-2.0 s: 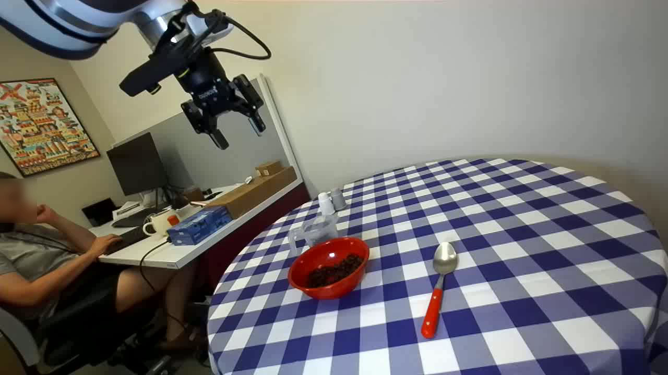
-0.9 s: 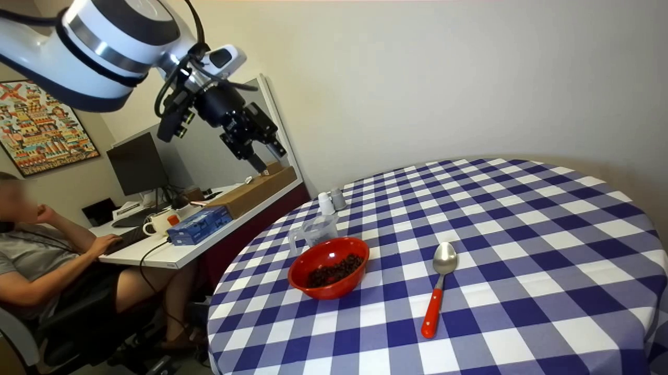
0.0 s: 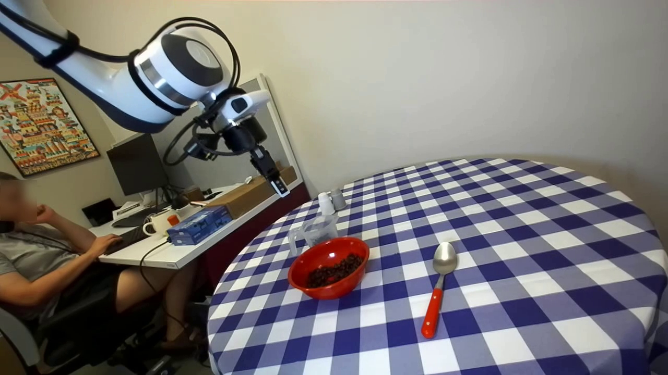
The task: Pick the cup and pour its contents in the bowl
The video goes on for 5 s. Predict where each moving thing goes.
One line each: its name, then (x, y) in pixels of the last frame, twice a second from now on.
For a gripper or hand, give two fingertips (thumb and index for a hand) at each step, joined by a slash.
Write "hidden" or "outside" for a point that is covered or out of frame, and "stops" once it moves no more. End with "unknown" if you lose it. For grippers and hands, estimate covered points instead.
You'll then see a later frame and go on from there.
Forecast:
clear plastic measuring cup: (318, 232) (318, 232) (318, 232) (318, 232) (318, 232) (318, 231) (314, 228) (307, 223) (309, 214) (302, 195) (298, 215)
gripper: (287, 193)/(282, 191) (294, 211)/(295, 204) (294, 221)/(297, 212) (292, 235)/(296, 226) (292, 241)/(296, 233) (295, 244)/(296, 241) (295, 237)/(295, 234) (284, 228)/(284, 225) (285, 216)/(284, 213) (278, 195)/(275, 193) (271, 201)/(268, 198)

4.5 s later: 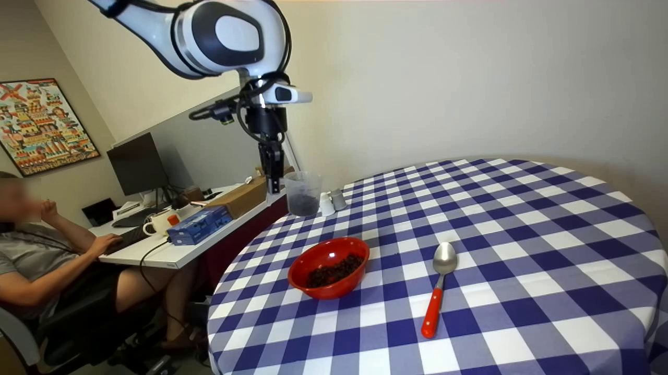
clear plastic measuring cup: (302, 194) (297, 216) (293, 239) (299, 245) (302, 247) (301, 237) (306, 217) (304, 215) (294, 225) (285, 233) (282, 236)
gripper: (276, 195)/(274, 192) (272, 203)/(269, 200) (262, 233)/(260, 228) (258, 237)/(258, 232) (275, 242)/(275, 236) (271, 228)/(272, 222) (280, 206)/(283, 199) (275, 205)/(278, 198) (261, 215)/(266, 208) (256, 219)/(261, 212) (250, 224)/(256, 217)

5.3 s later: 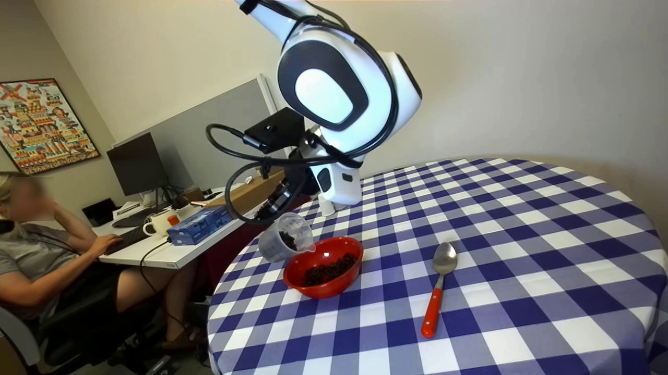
clear plastic measuring cup: (285, 237) (297, 224) (298, 222) (298, 220) (295, 217) (292, 215) (287, 212) (284, 212) (280, 210) (268, 219) (267, 226)
hand on the left: (49, 210)/(47, 202) (48, 195)/(49, 185) (42, 203)/(41, 195) (36, 212)/(32, 206) (31, 217)/(25, 216) (25, 222)/(18, 225) (23, 224)/(16, 230) (26, 222)/(18, 229) stops
gripper: (257, 222)/(263, 215) (271, 206)/(278, 200) (274, 204)/(281, 197) (274, 198)/(282, 192) (273, 193)/(281, 188) (274, 191)/(282, 187) (269, 187)/(278, 183) (268, 184)/(277, 180) (267, 182)/(275, 178) (253, 191)/(261, 188) (248, 201)/(256, 198)

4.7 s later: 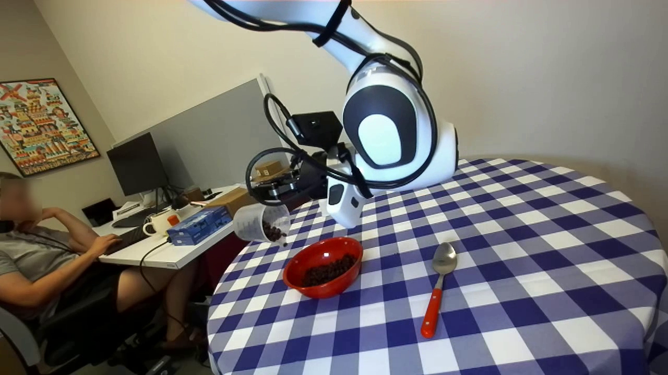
clear plastic measuring cup: (262, 223) (272, 229) (281, 231) (281, 224) (281, 220) (301, 223) (317, 215) (321, 220) (323, 228) stops
gripper: (247, 195)/(255, 192) (253, 206)/(260, 202) (260, 213)/(266, 209) (256, 207)/(259, 203) (251, 214)/(251, 211) (279, 226)/(276, 223) (299, 223)/(295, 220) (307, 229)/(303, 227) (307, 234)/(299, 231) (299, 235)/(285, 228) (291, 210)/(276, 205)

